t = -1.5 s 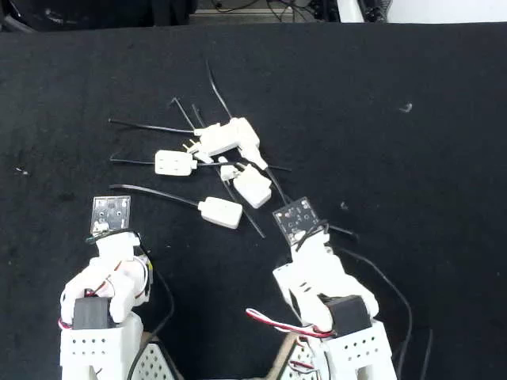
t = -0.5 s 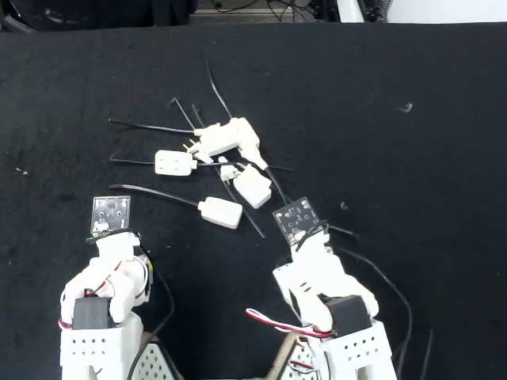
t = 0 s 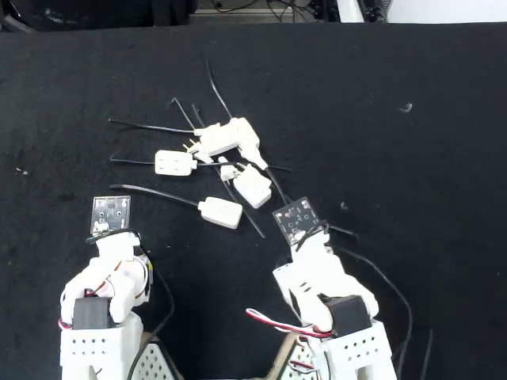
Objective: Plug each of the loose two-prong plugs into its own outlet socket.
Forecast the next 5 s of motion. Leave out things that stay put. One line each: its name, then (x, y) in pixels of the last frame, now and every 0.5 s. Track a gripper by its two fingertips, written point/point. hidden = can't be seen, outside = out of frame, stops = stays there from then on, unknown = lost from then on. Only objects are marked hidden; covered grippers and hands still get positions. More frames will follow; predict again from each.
white outlet socket with black cord: (175, 163) (175, 163) (175, 163) (175, 163) (175, 163) (174, 159) (172, 148) (171, 142) stops
white two-prong plug with black cord: (199, 152) (199, 152) (199, 152) (199, 152) (199, 152) (199, 149) (201, 143) (202, 139) (202, 139) hidden (202, 139)
left gripper: (113, 234)/(121, 234) (97, 209)/(113, 208) (82, 184)/(105, 181) (66, 158)/(97, 154) (125, 160)/(150, 159) (151, 154)/(172, 153) (128, 136)/(145, 133) (113, 128)/(131, 130) (143, 166)/(165, 170) (187, 196)/(219, 206) (206, 196)/(223, 225)
right gripper: (285, 255)/(295, 250) (313, 231)/(343, 222) (341, 206)/(391, 194) (368, 182)/(438, 166) (324, 162)/(377, 151) (290, 154)/(330, 148) (274, 164)/(305, 160) (262, 176)/(286, 170) (252, 192)/(275, 184) (312, 165)/(342, 168) (334, 160)/(364, 168)

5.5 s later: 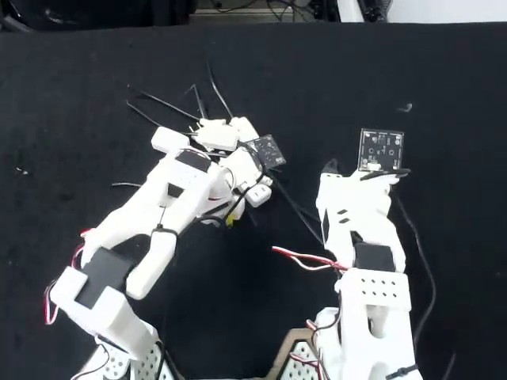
white outlet socket with black cord: (223, 209) (218, 207) (195, 241) (199, 237) stops
white outlet socket with black cord: (253, 189) (253, 189) (253, 189) (253, 189) (253, 189) (253, 189) (247, 190) (239, 193) stops
white two-prong plug with black cord: (255, 175) (255, 175) (255, 175) (255, 175) (255, 175) (255, 175) hidden (246, 165) stops
white two-prong plug with black cord: hidden hidden (226, 166) (226, 166) (226, 166) hidden hidden hidden (210, 179) stops
left gripper: (212, 197)/(228, 223) (211, 199)/(220, 222) (190, 231)/(196, 264) (192, 217)/(201, 253) (192, 184)/(209, 208) (220, 169)/(243, 179) (237, 166)/(260, 175) (213, 162)/(232, 168) (194, 162)/(213, 169) (175, 147)/(194, 148) (151, 131)/(170, 127)
right gripper: (334, 160)/(364, 168) (334, 160)/(364, 168) (334, 160)/(364, 168) (334, 160)/(364, 168) (334, 160)/(364, 168) (341, 159)/(371, 168) (360, 156)/(390, 169) (360, 156)/(390, 169) (360, 157)/(390, 169) (355, 156)/(386, 167) (350, 154)/(381, 165)

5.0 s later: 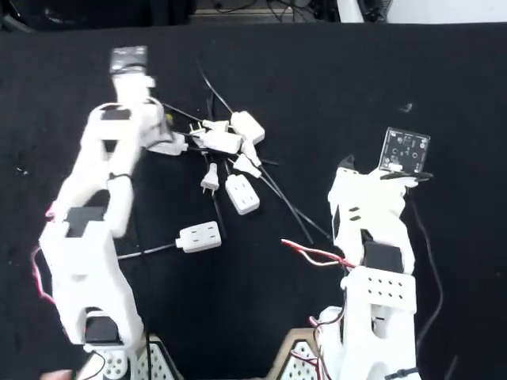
white outlet socket with black cord: (221, 142) (221, 142) (221, 142) (221, 142) (221, 142) (221, 142) hidden hidden hidden (223, 133) (224, 131)
white outlet socket with black cord: (247, 127) (247, 127) (247, 127) (247, 127) (247, 127) (247, 127) (249, 123) (250, 118) (252, 113) stops
white outlet socket with black cord: (242, 194) (242, 194) (242, 194) (242, 194) (242, 194) (242, 194) (248, 189) (255, 182) (263, 175) (265, 174) hidden
white two-prong plug with black cord: (251, 153) (251, 153) (251, 153) (251, 153) (251, 153) (251, 153) (254, 149) (257, 143) (260, 138) (261, 136) (263, 133)
white two-prong plug with black cord: (246, 165) (246, 165) (246, 165) (246, 165) (246, 165) (246, 165) (250, 161) (253, 155) (257, 149) (258, 148) hidden
left gripper: (151, 131)/(170, 127) (112, 143)/(128, 137) (111, 164)/(126, 157) (111, 169)/(125, 161) stops
right gripper: (350, 154)/(381, 165) (335, 130)/(366, 138) (325, 106)/(354, 111) (297, 129)/(323, 131) (262, 144)/(282, 135) (265, 167)/(284, 155) (256, 179)/(275, 166) (241, 188)/(261, 173) (227, 196)/(247, 181) (222, 198)/(241, 184) (251, 177)/(269, 166)

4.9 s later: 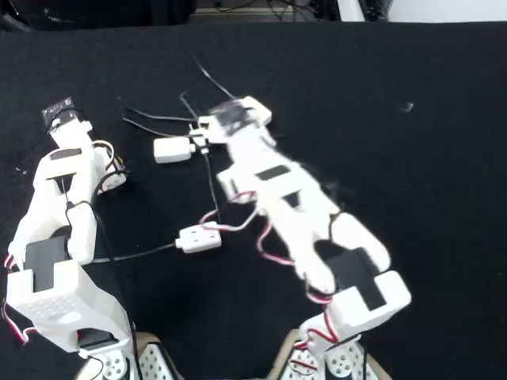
white outlet socket with black cord: (173, 149) (177, 152) (177, 152) (177, 152) (177, 152) (177, 152) (177, 152) (177, 152) (177, 152) (177, 152) (225, 188)
white outlet socket with black cord: (223, 132) (227, 128) (227, 128) (227, 128) (227, 128) (227, 128) (227, 128) (227, 128) (227, 128) (227, 128) (234, 138)
white two-prong plug with black cord: (262, 135) (269, 125) (269, 125) (269, 125) (269, 125) (269, 125) (269, 125) (269, 125) (269, 125) (269, 125) hidden
white two-prong plug with black cord: (199, 138) (199, 138) hidden hidden hidden (200, 139) hidden (200, 139) hidden hidden (240, 173)
right gripper: (242, 181)/(261, 169) (284, 162)/(303, 156) (237, 187)/(256, 175) (209, 207)/(230, 191) (217, 202)/(235, 188) (269, 207)/(288, 194) (214, 204)/(234, 190) (202, 199)/(221, 184) (209, 199)/(224, 187) (223, 196)/(230, 191) (281, 201)/(288, 196)

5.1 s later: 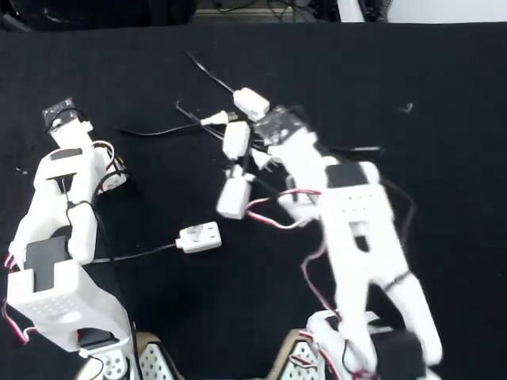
white outlet socket with black cord: (234, 196) (237, 197) (240, 203) (235, 201) (223, 198) (214, 195) (203, 192) (180, 169) (181, 171) stops
white outlet socket with black cord: (236, 140) (237, 142) (239, 144) (239, 144) hidden hidden (228, 138) (223, 133) stops
right gripper: (293, 202)/(299, 197) (283, 187)/(289, 183) (264, 193)/(270, 188) (262, 200)/(268, 195) (249, 194)/(256, 189) (240, 195)/(246, 190) (224, 198)/(231, 193) (208, 168)/(218, 161) (223, 173)/(234, 164) (238, 179)/(251, 168) (246, 186)/(257, 175)

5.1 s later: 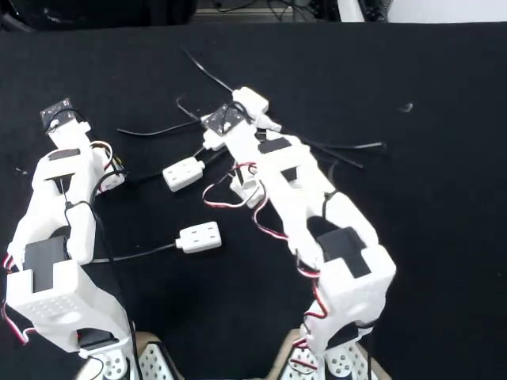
white two-prong plug with black cord: (244, 181) (256, 180) hidden (253, 236) (250, 243) (246, 251) (245, 251) (243, 250) (241, 248) (239, 246) (238, 245)
left gripper: (107, 170)/(121, 163) (107, 170)/(121, 163) (107, 177)/(120, 173) (100, 191)/(111, 194) (95, 198)/(104, 206) stops
right gripper: (245, 188)/(256, 178) (261, 189)/(270, 180) (311, 197)/(321, 188) (286, 226)/(291, 214) (255, 250)/(257, 237) (251, 257)/(253, 245) (250, 257)/(252, 245) (248, 257)/(250, 244) (247, 255)/(249, 242) stops

